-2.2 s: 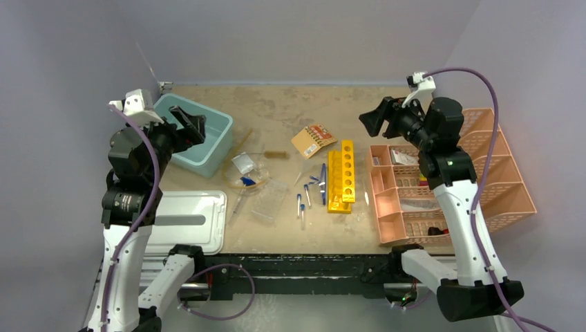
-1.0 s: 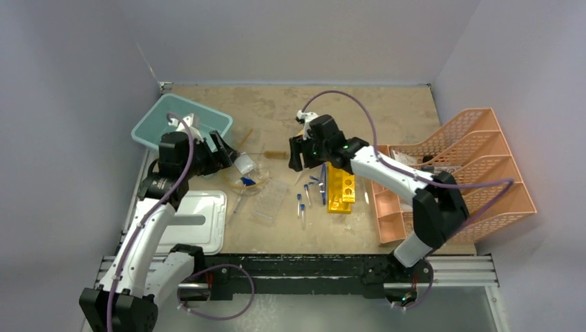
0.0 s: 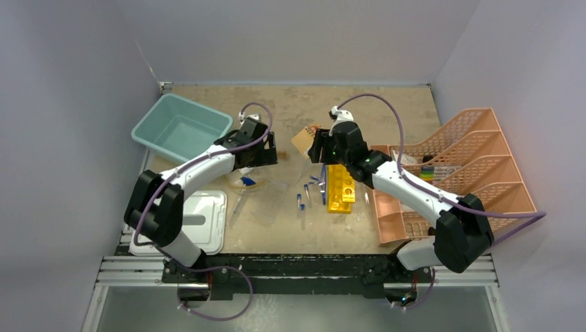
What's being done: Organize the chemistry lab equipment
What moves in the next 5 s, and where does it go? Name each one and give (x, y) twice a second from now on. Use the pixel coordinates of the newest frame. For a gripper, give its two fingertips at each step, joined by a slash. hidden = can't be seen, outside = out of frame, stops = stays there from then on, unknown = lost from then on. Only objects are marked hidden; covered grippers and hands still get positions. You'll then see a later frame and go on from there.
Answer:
clear glass dish: (255, 172) (255, 172) (229, 139) hidden hidden hidden hidden (181, 134) stops
robot's left gripper: (249, 163)/(274, 160) (254, 166)/(270, 165) (251, 138)/(268, 136) (169, 123)/(184, 114) (172, 139)/(185, 131) (171, 134)/(184, 126) (167, 128)/(186, 116) (194, 107)/(218, 102) (238, 149)/(254, 150) (227, 178)/(234, 176) (225, 184)/(236, 179)

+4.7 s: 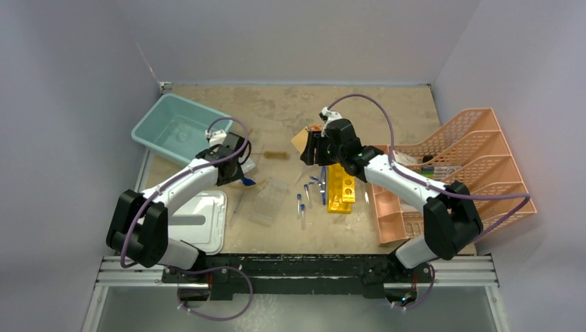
amber rubber tubing: (237, 164) (239, 165) (241, 161) (243, 154) (233, 96) (210, 106) (186, 124) (190, 127) (194, 130) stops
robot's left gripper: (224, 179)/(234, 175) (226, 187)/(236, 181) (233, 179)/(234, 178) (235, 146)/(236, 146) (210, 82)/(211, 82) (161, 93)/(162, 92) (155, 112)/(156, 111) (168, 118)/(169, 117) (170, 128)/(171, 128) (170, 128)/(171, 127) (183, 128)/(184, 127)

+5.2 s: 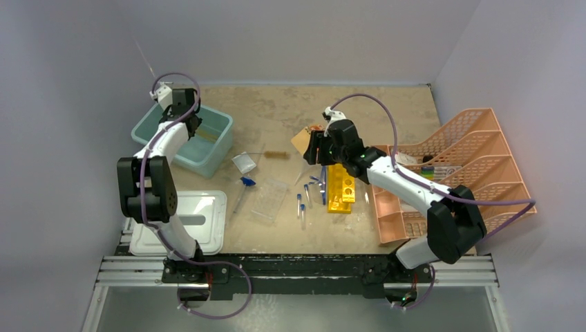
graduated cylinder with blue base: (242, 195) (242, 195) (242, 195) (242, 195) (244, 195) (246, 195) (248, 170) (221, 126) (181, 126) (175, 140) (181, 150)
robot's left gripper: (185, 128)/(190, 123) (175, 126)/(187, 117) (227, 137)/(246, 135) (231, 185)/(251, 184) (238, 195)/(250, 194) (246, 190)/(251, 190) (255, 157)/(261, 157) (208, 111)/(213, 108) (166, 117)/(170, 113) (167, 141)/(170, 137) (171, 152)/(174, 149)
robot's right gripper: (305, 155)/(319, 154) (305, 156)/(319, 155) (304, 156)/(318, 155) (303, 157)/(316, 156) (303, 157)/(316, 156) (305, 155)/(319, 155) (308, 152)/(322, 152) (320, 144)/(336, 143) (320, 144)/(336, 143) (323, 134)/(340, 131) (323, 130)/(340, 126)

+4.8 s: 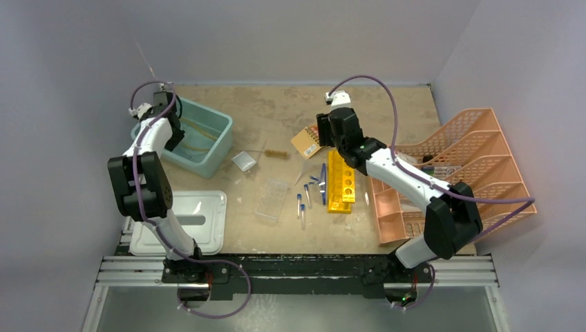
brown test tube brush: (269, 154) (269, 154) (269, 154) (269, 154) (270, 154) (273, 155) (278, 145) (285, 125) (284, 121) (283, 119) (279, 121)
thin glass rod: (260, 155) (260, 155) (260, 155) (260, 155) (260, 155) (261, 156) (265, 158) (270, 159) stops
robot's left gripper: (170, 149)/(173, 145) (170, 155)/(175, 148) (159, 134)/(168, 124) (211, 97)/(225, 92) (212, 101)/(226, 96) (207, 103)/(221, 97) (204, 104)/(218, 98) (228, 96)/(241, 86) (266, 99)/(271, 92) (271, 102)/(274, 99) (270, 101)/(271, 100)
robot's right gripper: (323, 131)/(340, 128) (321, 128)/(337, 124) (307, 120)/(322, 114) (287, 132)/(300, 123) (266, 145)/(275, 136) (261, 157)/(267, 150) (267, 153)/(267, 153) (281, 110)/(281, 110) (270, 114)/(270, 114) (273, 109)/(273, 109) (274, 107)/(275, 107)

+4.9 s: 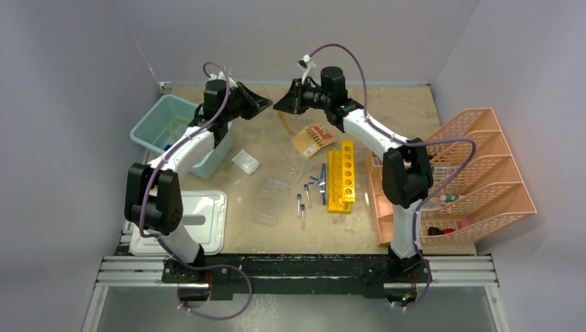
brown test tube brush: (282, 117) (261, 140) (252, 149) (254, 149) (256, 149) (253, 144) (227, 146) (201, 148) (186, 150) stops
robot's left gripper: (271, 102)/(271, 101) (264, 106)/(271, 100) (259, 129)/(272, 129) (251, 147)/(261, 149) (256, 148)/(257, 148) (257, 129)/(258, 130) (187, 103)/(188, 103) (164, 135)/(165, 134) (176, 153)/(176, 152) (173, 142)/(182, 133) (169, 120)/(184, 104)
robot's right gripper: (274, 107)/(275, 107) (276, 106)/(276, 106) (300, 123)/(303, 123) (312, 116)/(315, 116) (313, 116)/(315, 116) (312, 115)/(314, 116) (311, 115)/(313, 115) (311, 118)/(314, 118) (312, 119)/(314, 120) (300, 124)/(310, 123) (265, 149)/(275, 145)

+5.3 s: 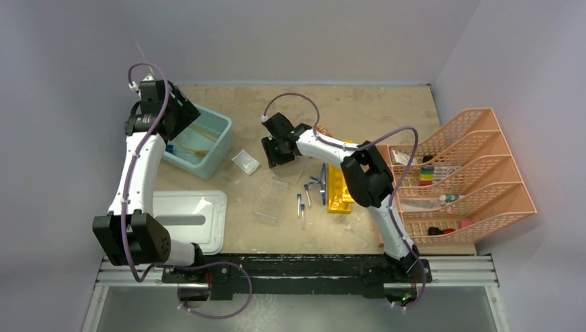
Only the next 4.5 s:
thin glass rod: (272, 160) (274, 159) (277, 142) (281, 124) (276, 115) (265, 115) (261, 114) (238, 121) (188, 136) (179, 147)
robot's left gripper: (181, 128)/(197, 114) (184, 127)/(200, 114) (188, 126)/(204, 113) (203, 127)/(219, 112) (246, 104)/(255, 93) (254, 102)/(258, 97) (262, 105)/(262, 104) (235, 111)/(236, 110) (182, 133)/(183, 132) (173, 147)/(174, 146)
robot's right gripper: (271, 166)/(280, 163) (272, 161)/(279, 159) (275, 162)/(276, 162) (273, 140)/(274, 139) (267, 112)/(268, 112) (261, 112)/(261, 112) (261, 114)/(261, 114) (270, 110)/(278, 108) (286, 107)/(297, 105) (294, 107)/(305, 105)

